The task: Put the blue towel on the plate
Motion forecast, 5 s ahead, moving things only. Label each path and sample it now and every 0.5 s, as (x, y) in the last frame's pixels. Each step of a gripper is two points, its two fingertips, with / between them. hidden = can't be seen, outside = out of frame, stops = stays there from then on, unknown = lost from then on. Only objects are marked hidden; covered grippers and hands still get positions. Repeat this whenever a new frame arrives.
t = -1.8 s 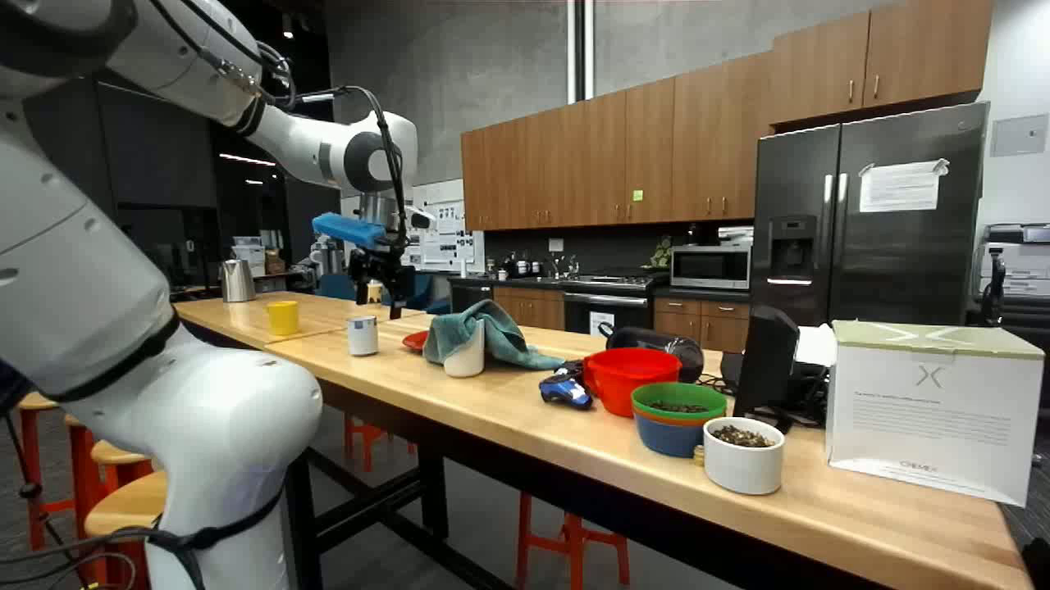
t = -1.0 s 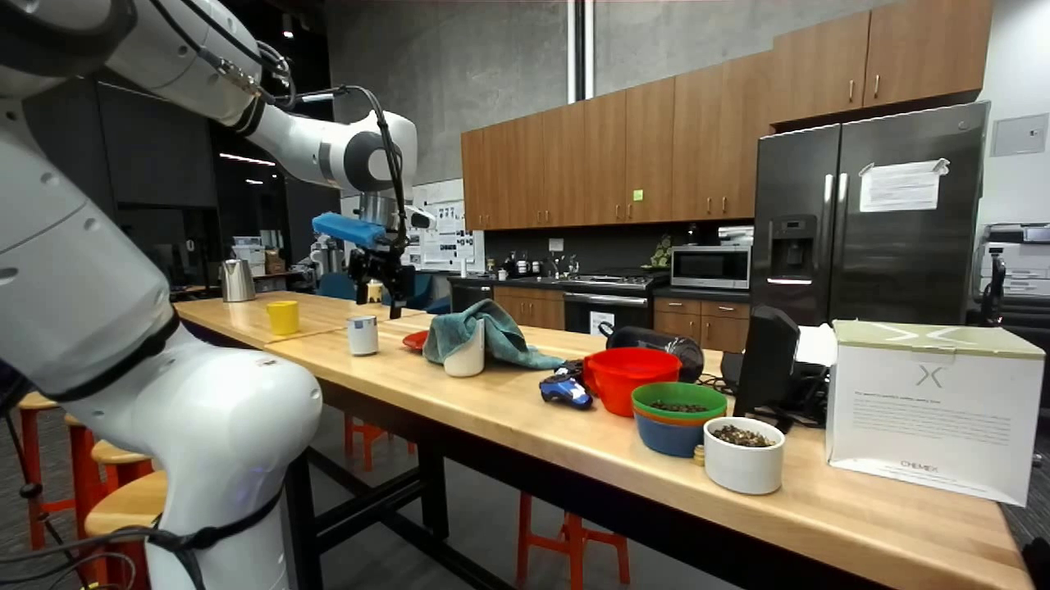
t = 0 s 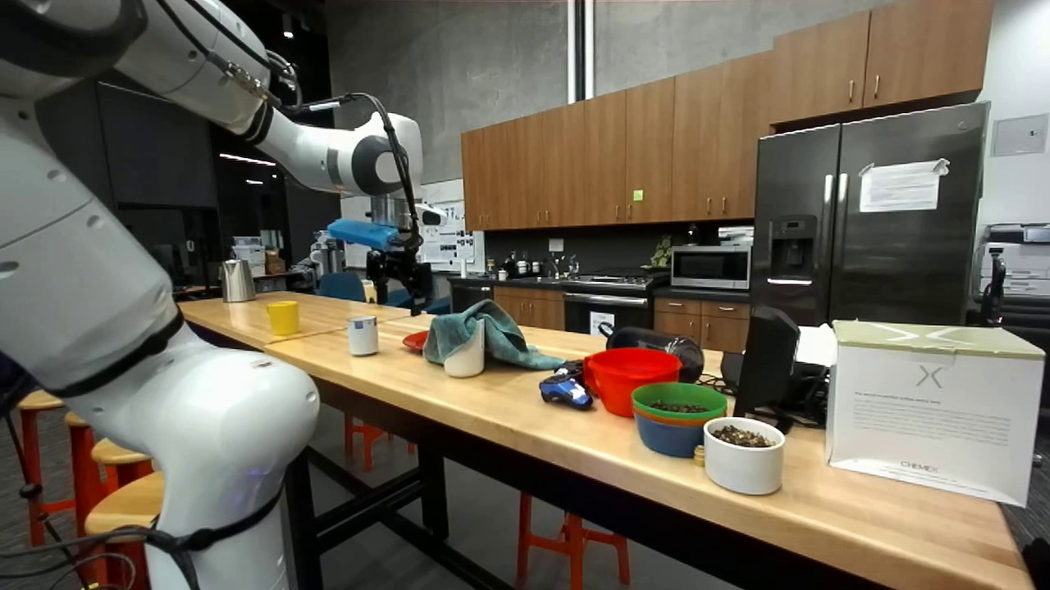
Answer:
gripper: (415, 316)/(384, 306) (461, 309)/(431, 302) (456, 309)/(425, 302) (461, 310)/(430, 303) (513, 300)/(482, 297) (514, 299)/(484, 296) (515, 300)/(484, 296) (533, 305)/(503, 303) (539, 306)/(509, 304) (535, 319)/(505, 317) (537, 331)/(507, 329)

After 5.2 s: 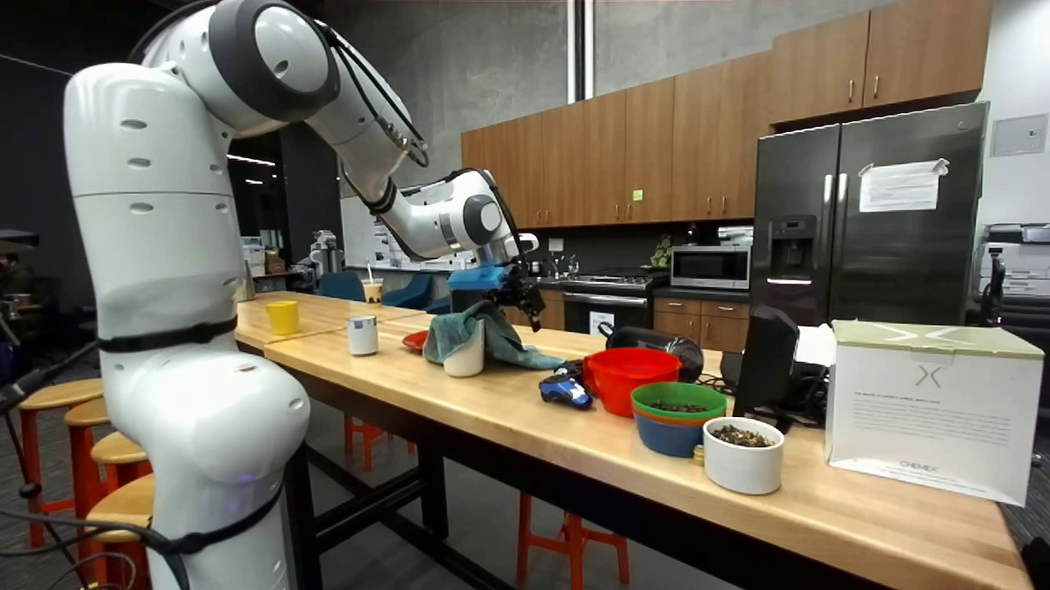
gripper: (536, 331)/(506, 329) (542, 336)/(512, 335) (551, 335)/(521, 335) (560, 340)/(535, 338) (559, 340)/(534, 339) (563, 343)/(544, 342) (561, 342)/(545, 342) (561, 342)/(545, 342) (559, 343)/(544, 343) (543, 350)/(527, 347) (543, 350)/(527, 348)

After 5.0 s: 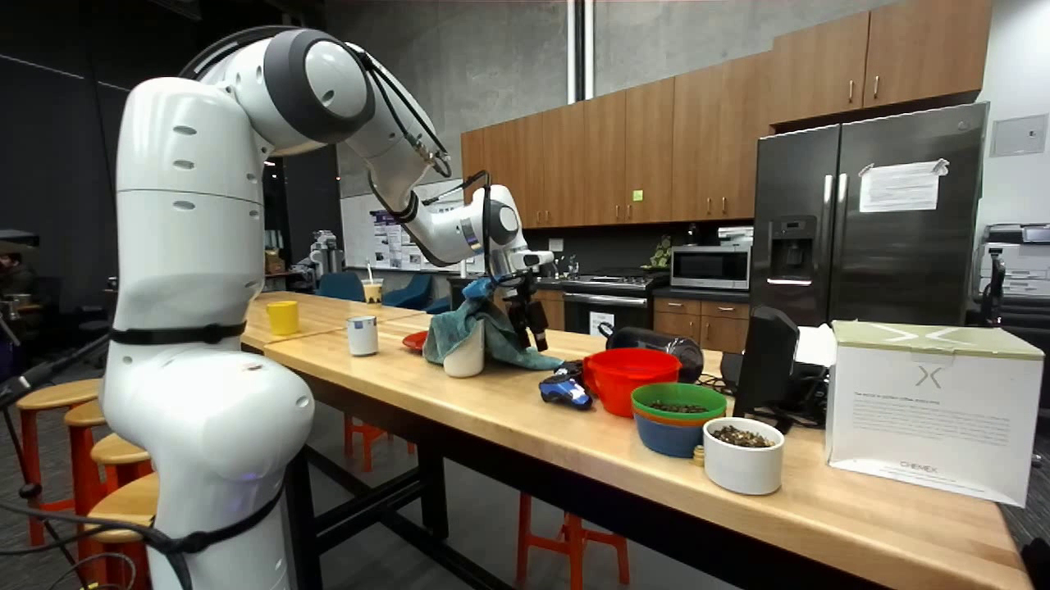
gripper: (543, 350)/(527, 348) (542, 361)/(526, 358) (542, 361)/(526, 358) (540, 370)/(524, 367) (540, 370)/(524, 367) (540, 370)/(524, 367) (539, 370)/(527, 367) (535, 369)/(533, 368) (536, 364)/(535, 364) (539, 333)/(537, 332) (540, 314)/(530, 311)

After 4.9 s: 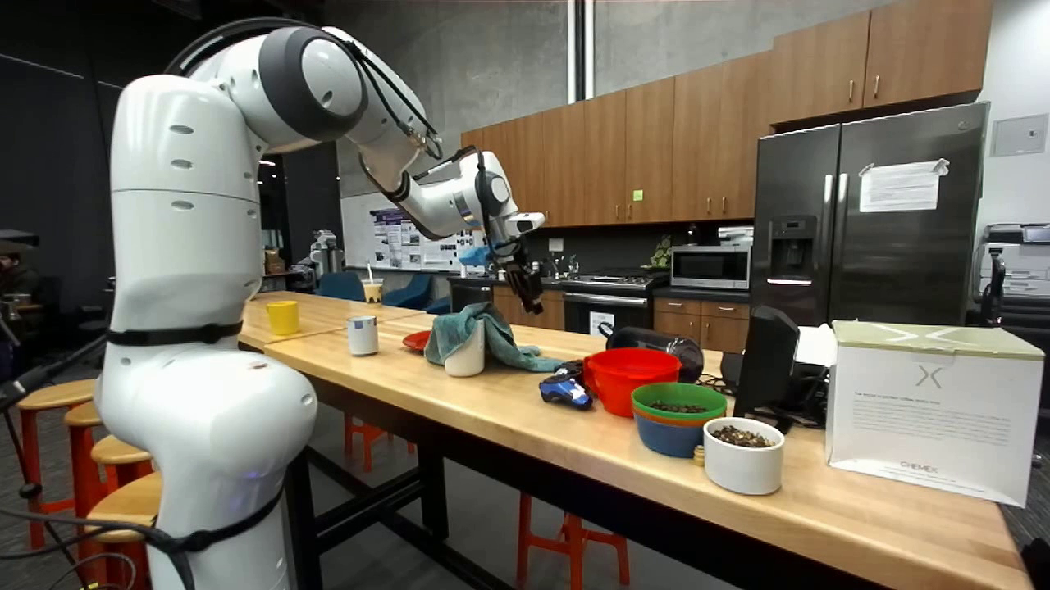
gripper: (539, 313)/(531, 311) (540, 315)/(530, 312) (540, 315)/(530, 312) (540, 315)/(530, 312) (541, 315)/(529, 312) (561, 314)/(543, 311) (562, 313)/(545, 311) (562, 313)/(545, 311) (562, 313)/(545, 311) (562, 314)/(545, 312) (562, 329)/(544, 327)

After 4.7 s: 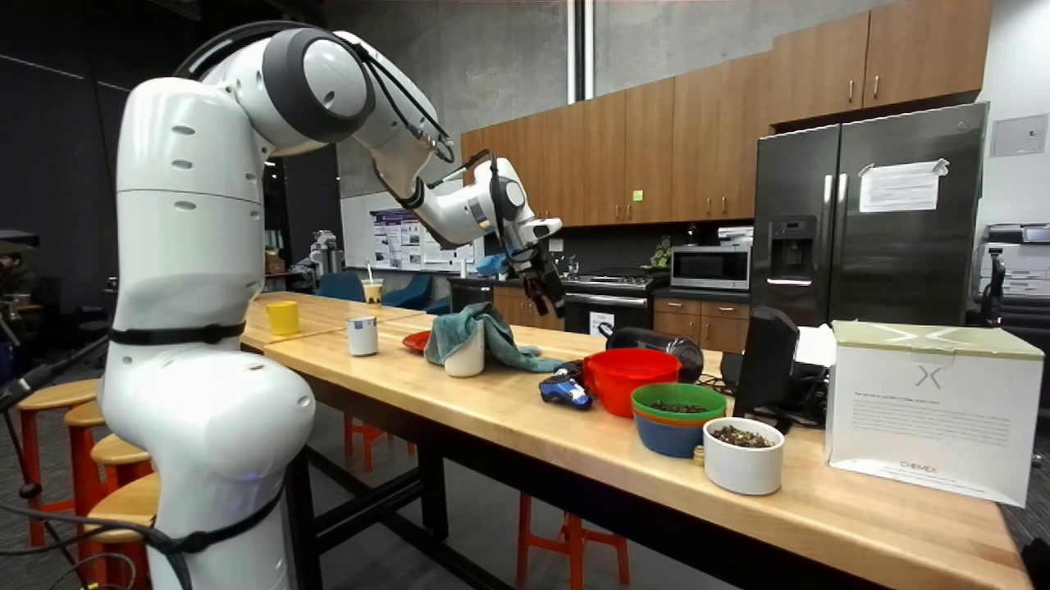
gripper: (562, 317)/(545, 314) (560, 344)/(543, 341) (558, 353)/(541, 350) (553, 369)/(535, 367) (553, 369)/(535, 367) (553, 369)/(535, 367) (553, 369)/(535, 367) (550, 370)/(539, 368) (545, 370)/(544, 370) (551, 353)/(550, 353) (550, 301)/(549, 301)

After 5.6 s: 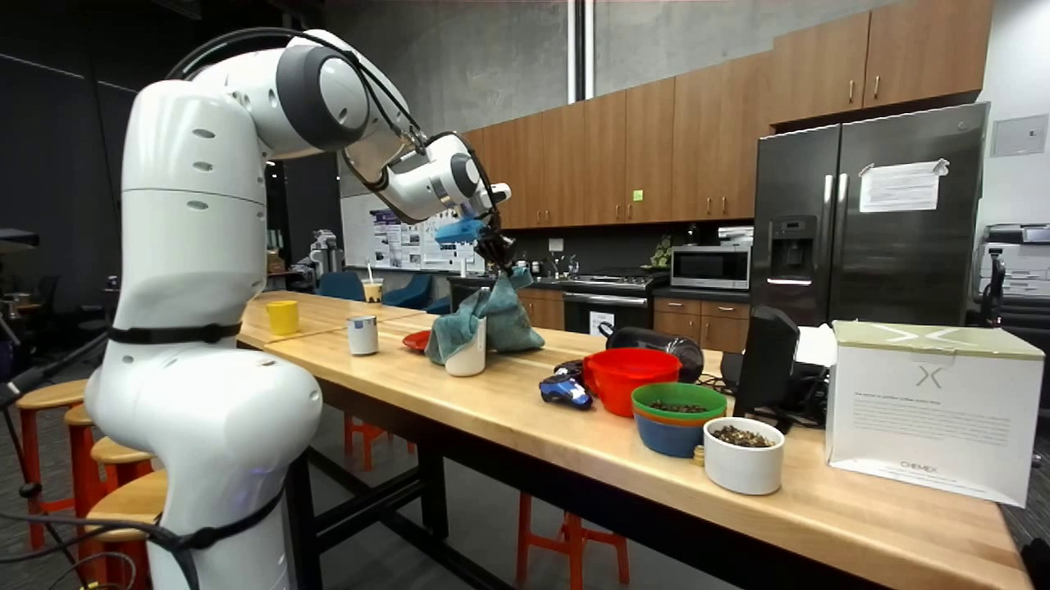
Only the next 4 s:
blue-green towel: (487, 321) (466, 325) (448, 325) (434, 325) (431, 334) (429, 339) stops
plain white cup: (464, 347) (465, 345) (462, 342) (453, 338) (445, 339) (440, 340) stops
gripper: (510, 275)/(509, 275) (466, 275)/(465, 275) (434, 285)/(434, 286) (425, 282)/(424, 282) stops

